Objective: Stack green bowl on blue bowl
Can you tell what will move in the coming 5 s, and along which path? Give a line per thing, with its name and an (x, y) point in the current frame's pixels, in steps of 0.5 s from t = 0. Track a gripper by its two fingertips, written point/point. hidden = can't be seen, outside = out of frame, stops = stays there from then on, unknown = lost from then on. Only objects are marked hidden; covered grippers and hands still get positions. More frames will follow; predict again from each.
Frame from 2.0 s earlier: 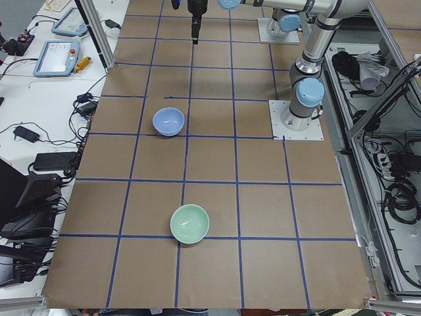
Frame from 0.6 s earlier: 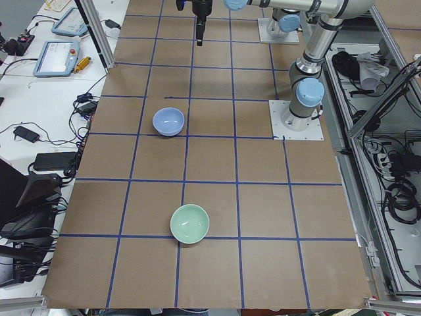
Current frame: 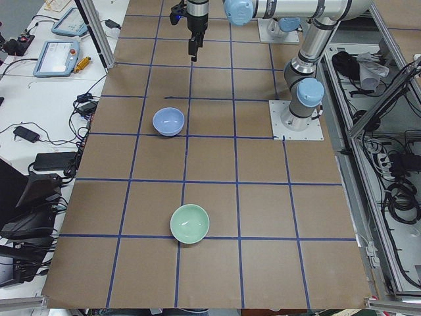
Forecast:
robot's left gripper: (194, 62)/(200, 49) (194, 92)/(203, 77) (203, 131)/(215, 115) (209, 175)/(226, 161) (205, 209)/(226, 201) (200, 222)/(223, 219) (201, 224)/(222, 222) (202, 225)/(222, 223) (203, 226)/(218, 225) (209, 227)/(211, 226) (209, 226)/(211, 226)

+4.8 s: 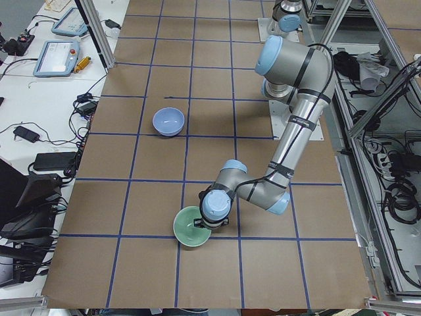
green bowl: (192, 226) (187, 222) (182, 217) (171, 184) (159, 142) (155, 118) (161, 113) (166, 112) (168, 119) stops
robot's left gripper: (209, 226)/(211, 226) (210, 226)/(211, 226) (204, 220)/(205, 220) (183, 186)/(184, 186) (169, 140)/(170, 140) (174, 114)/(175, 114) (180, 112)/(181, 112) (183, 114)/(184, 115) (177, 112)/(190, 114) (175, 87)/(194, 87) (180, 57)/(199, 52)

